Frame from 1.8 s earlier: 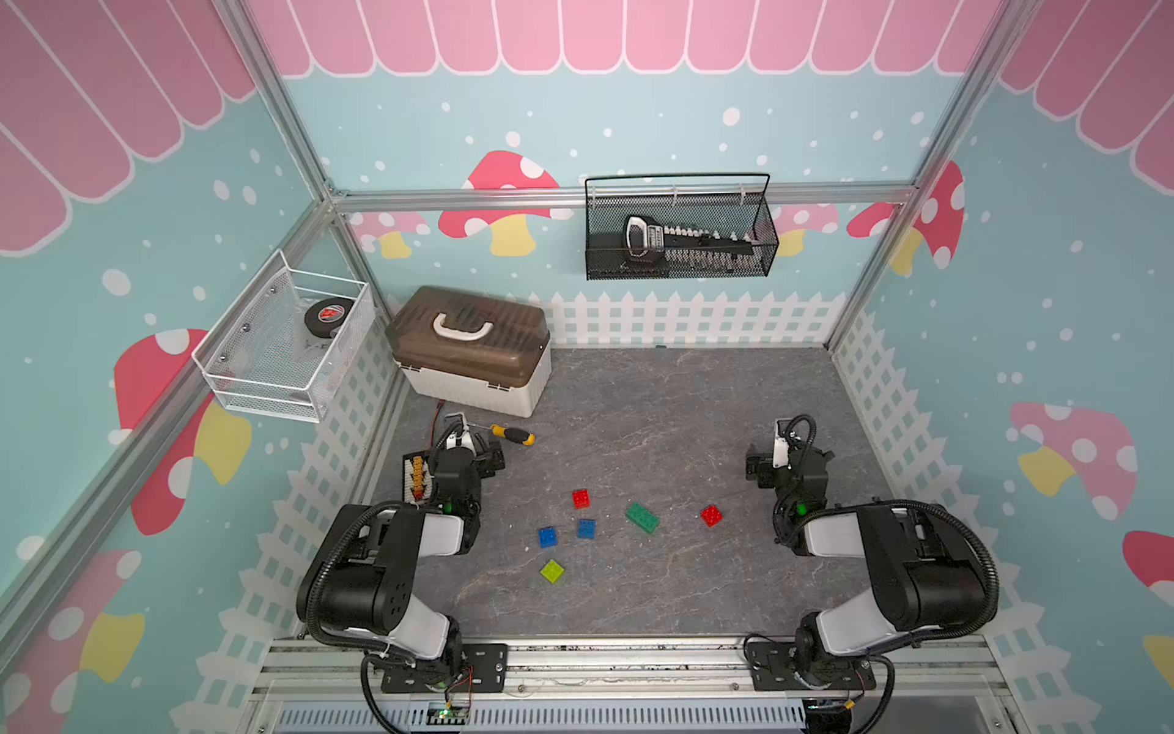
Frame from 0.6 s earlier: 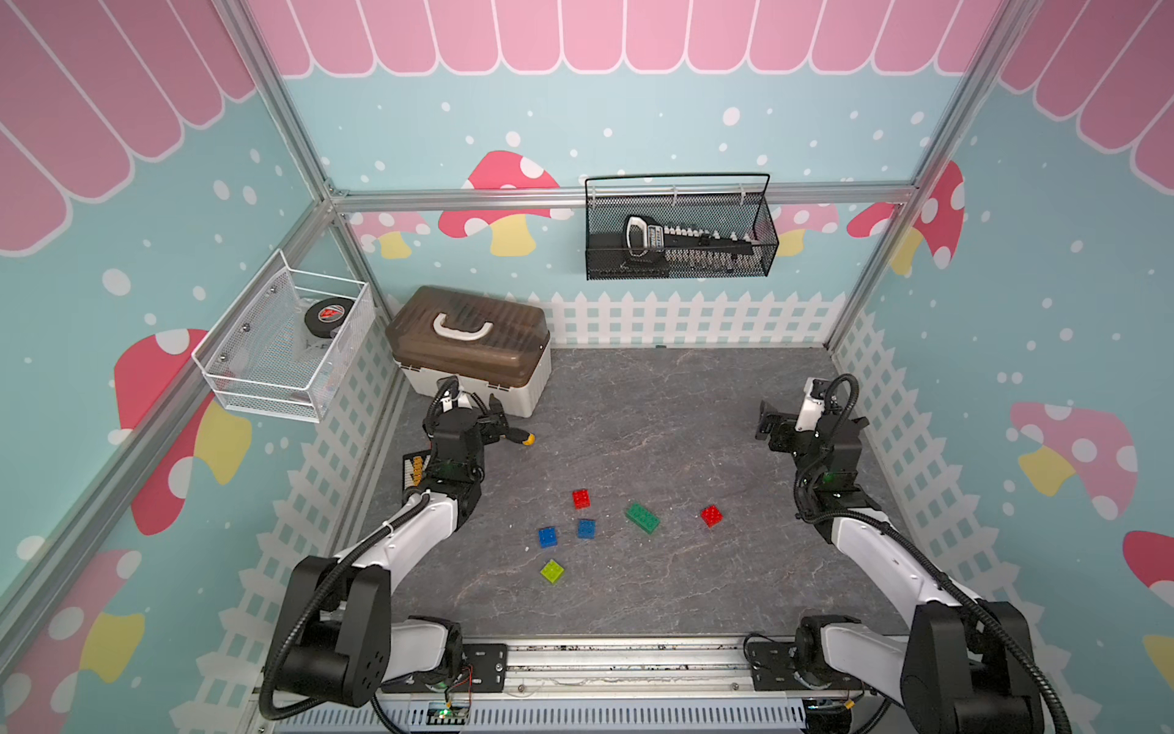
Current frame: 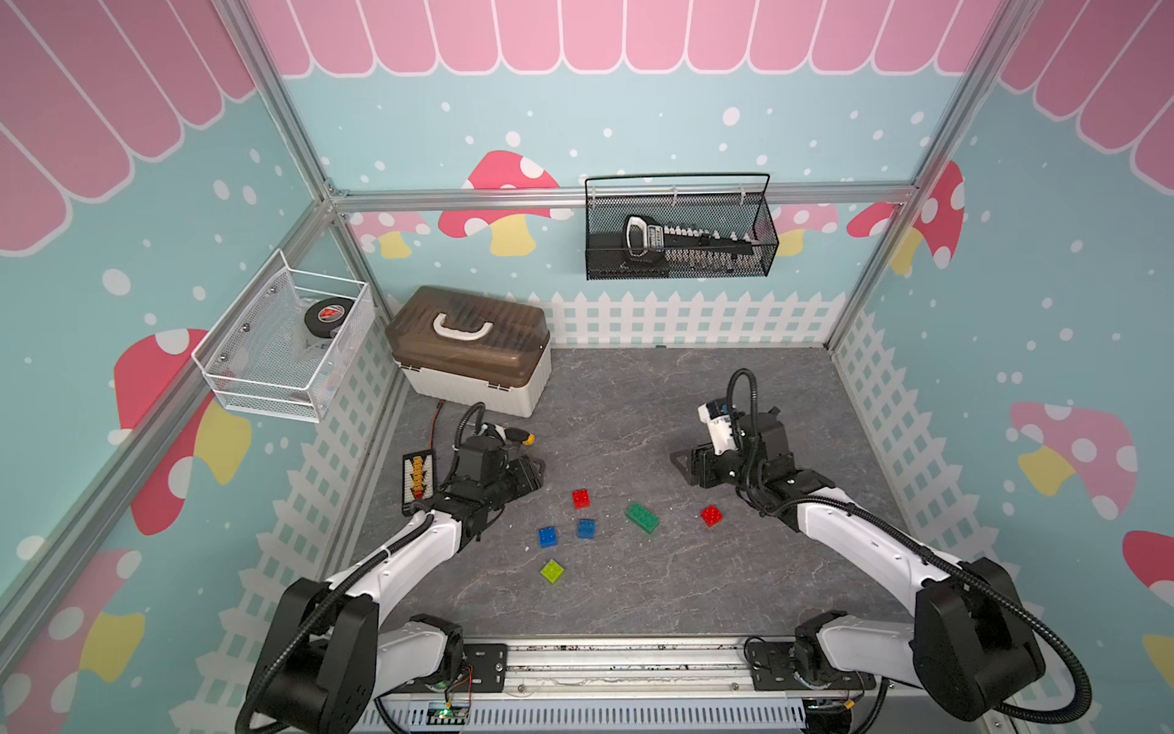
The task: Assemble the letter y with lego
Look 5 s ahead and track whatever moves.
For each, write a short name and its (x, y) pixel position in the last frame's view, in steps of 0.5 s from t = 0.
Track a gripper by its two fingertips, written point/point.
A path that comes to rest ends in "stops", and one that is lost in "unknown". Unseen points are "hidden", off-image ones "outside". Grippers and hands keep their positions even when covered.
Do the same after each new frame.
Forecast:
small blue lego brick: (585, 528) (585, 528) (585, 528) (585, 528) (585, 528) hidden hidden (602, 520) (610, 504) (610, 491) (610, 489)
robot's left gripper: (522, 476)/(545, 466) (575, 517)/(591, 512) (600, 497)/(616, 492) (580, 487)/(601, 483) (542, 488)/(563, 482) (532, 495)/(554, 486) (531, 499)/(552, 490) (538, 484)/(558, 476) (556, 482)/(573, 477) (559, 498)/(578, 494) (542, 509)/(563, 503)
robot's right gripper: (672, 457)/(695, 451) (648, 497)/(671, 486) (648, 500)/(670, 490) (632, 515)/(653, 501) (587, 532)/(603, 509) (585, 543)/(597, 522) (585, 534)/(592, 523) (605, 531)/(612, 520) (612, 513)/(620, 504) (598, 493)/(607, 483) (606, 496)/(612, 485)

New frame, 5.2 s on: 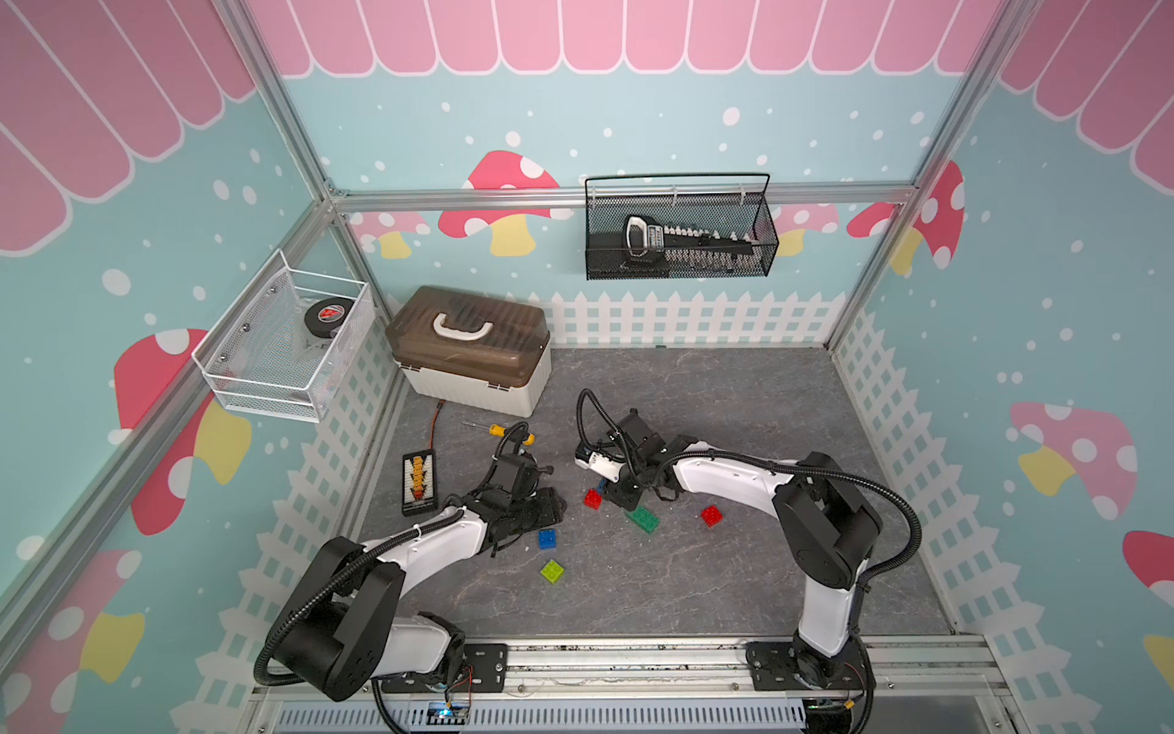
robot's right gripper: (604, 495)/(610, 484) (603, 500)/(608, 488) (601, 500)/(606, 489) (601, 495)/(607, 484) (601, 502)/(608, 492) (599, 505)/(606, 494) (598, 505)/(605, 494) (595, 502)/(602, 492) (589, 493)/(597, 482) (593, 495)/(606, 477) (627, 490)/(648, 470)

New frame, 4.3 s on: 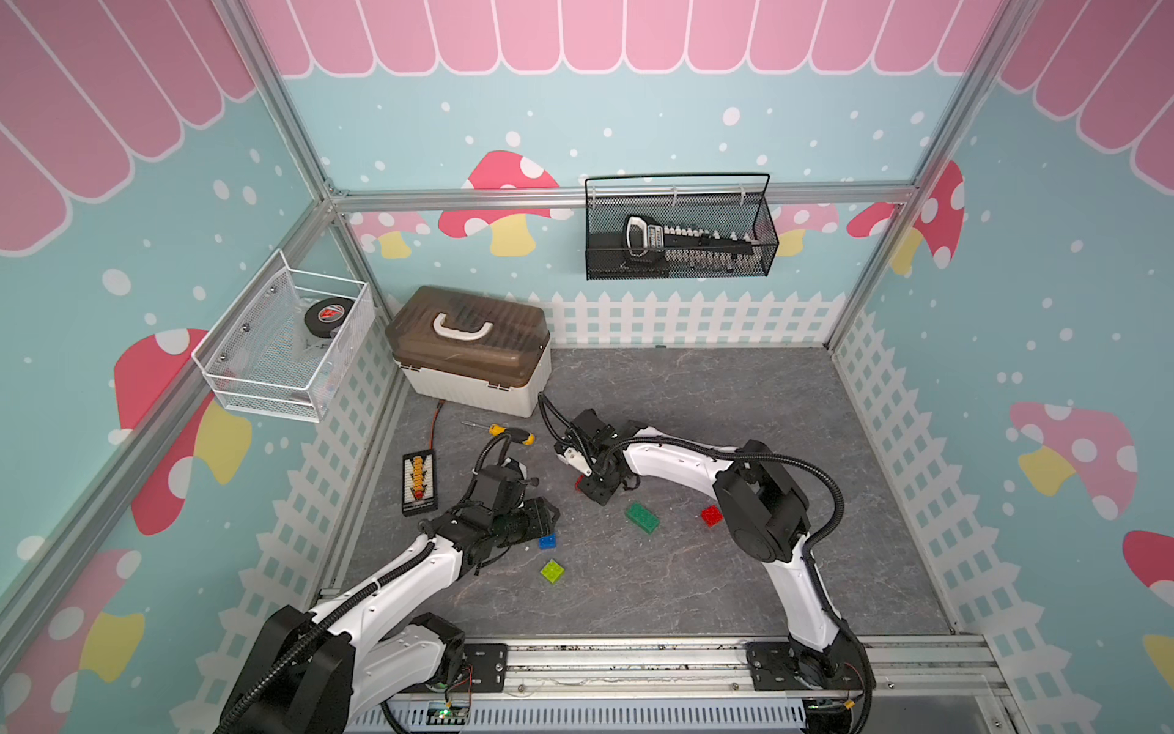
robot's left gripper: (536, 521)/(558, 514) (534, 523)/(558, 516) (550, 527)/(575, 523) (562, 527)/(586, 524) (568, 526)/(592, 523) (569, 526)/(593, 524) (571, 524)/(594, 522) (570, 529)/(593, 527) stops
robot's right gripper: (591, 496)/(604, 480) (606, 486)/(623, 467) (674, 497)/(701, 483) (697, 512)/(724, 503) (698, 519)/(716, 513) (700, 521)/(715, 516) (688, 510)/(700, 506) (636, 498)/(645, 490) (630, 514)/(637, 504) stops

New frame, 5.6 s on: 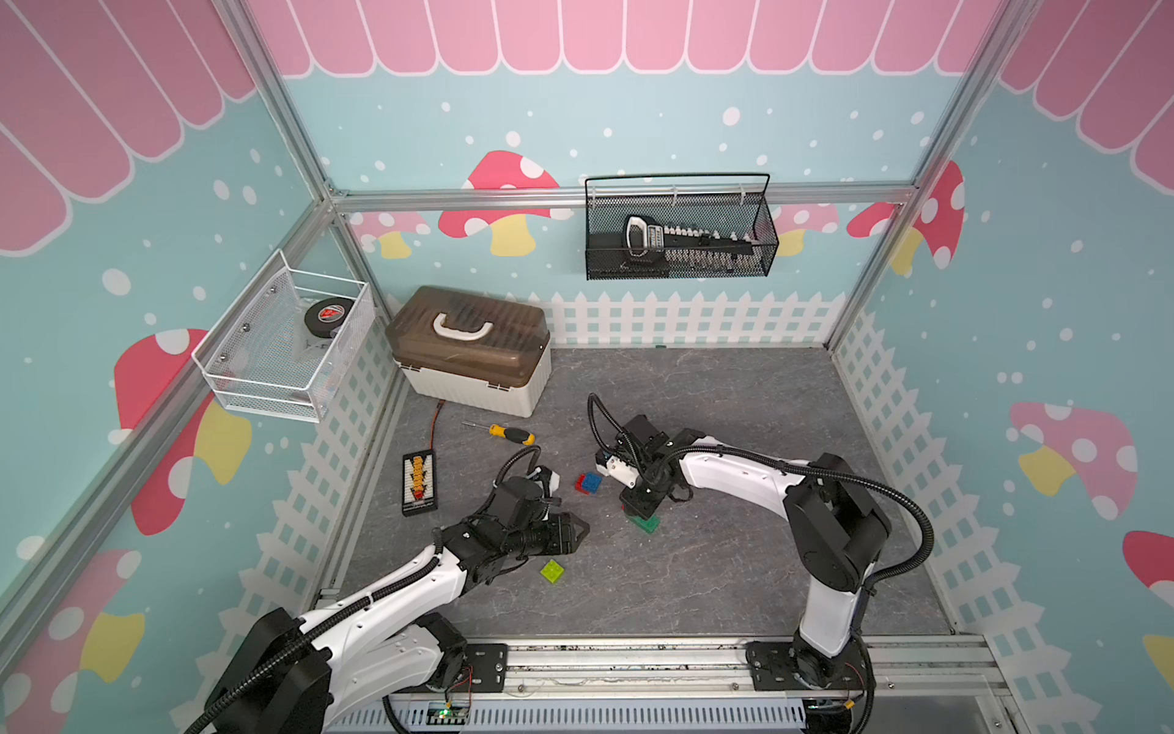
small lime lego brick: (552, 571) (552, 571) (552, 571) (552, 571) (552, 571) (552, 571) hidden hidden hidden (618, 521) hidden
robot's left gripper: (565, 531)/(588, 530) (565, 532)/(588, 530) (564, 532)/(587, 530) (562, 532)/(586, 531) (540, 528)/(565, 523) (494, 537)/(520, 521) (477, 546)/(503, 524) (477, 548)/(503, 526) (478, 548)/(505, 526) (510, 546)/(537, 531) (566, 538)/(594, 536)
robot's right gripper: (629, 511)/(636, 501) (628, 511)/(635, 501) (627, 512)/(634, 502) (625, 516)/(637, 500) (616, 499)/(632, 483) (577, 535)/(594, 512) (554, 582)/(569, 556) (542, 585)/(555, 564) (549, 582)/(557, 570) (591, 541)/(600, 529) (658, 519)/(666, 508)

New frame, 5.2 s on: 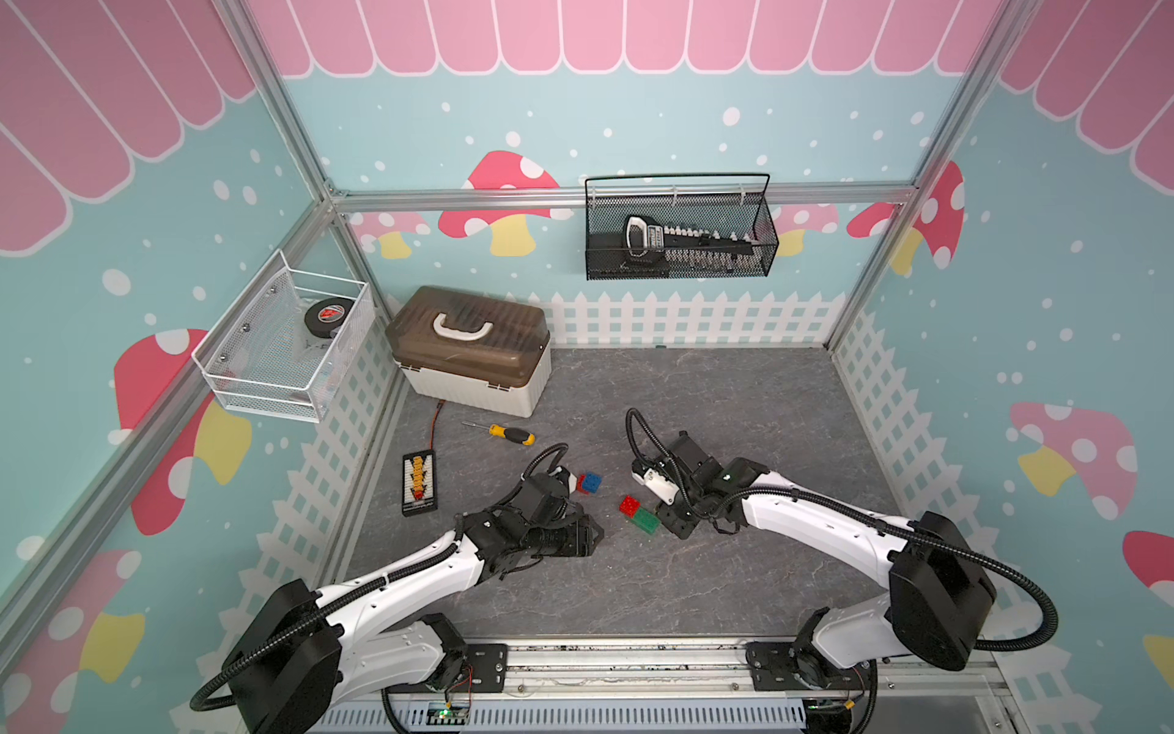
robot's left gripper: (574, 535)/(602, 535) (575, 533)/(603, 534) (572, 536)/(601, 537) (572, 535)/(600, 536) (570, 534)/(598, 534) (568, 532)/(596, 532) (567, 530)/(595, 530) (566, 532)/(594, 532) (564, 532)/(592, 531) (536, 528)/(565, 522) (524, 533)/(554, 525)
robot's right gripper: (662, 517)/(671, 506) (659, 528)/(667, 517) (658, 531)/(666, 520) (655, 530)/(662, 520) (657, 526)/(664, 516) (659, 526)/(666, 516) (662, 529)/(668, 518) (661, 528)/(667, 517) (653, 516)/(665, 497) (642, 516)/(656, 497) (639, 524)/(653, 506)

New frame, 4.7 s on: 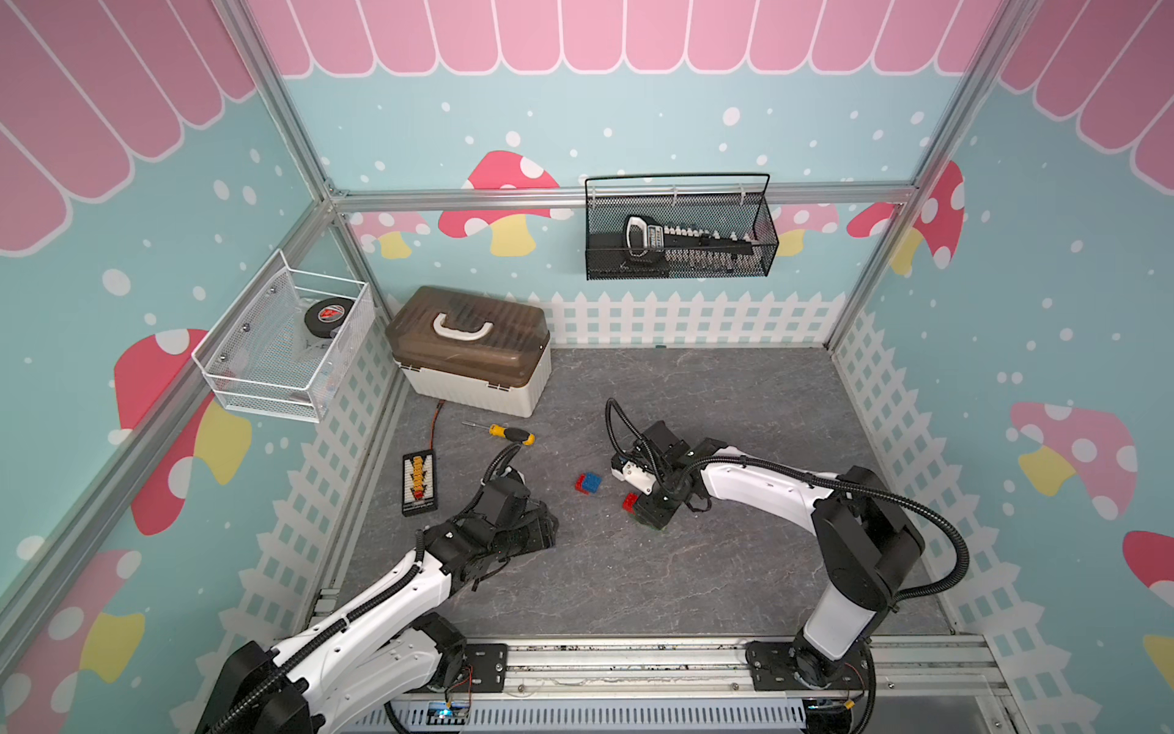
small red lego brick: (631, 501) (631, 501) (632, 499) (641, 494) (651, 490) (659, 484) (662, 484) (636, 493) (613, 503) stops
robot's left gripper: (527, 531)/(556, 523) (524, 534)/(554, 525) (530, 537)/(559, 529) (541, 541)/(566, 534) (562, 539)/(580, 536) (602, 526)/(619, 525) (610, 518)/(635, 518) (543, 517)/(568, 512) (527, 523)/(551, 515) stops
robot's right gripper: (640, 520)/(654, 501) (640, 525)/(652, 510) (640, 521)/(647, 510) (649, 509)/(658, 499) (657, 513)/(666, 502) (667, 502)/(677, 492) (670, 502)/(680, 492) (643, 511)/(649, 498) (620, 518)/(621, 505) stops

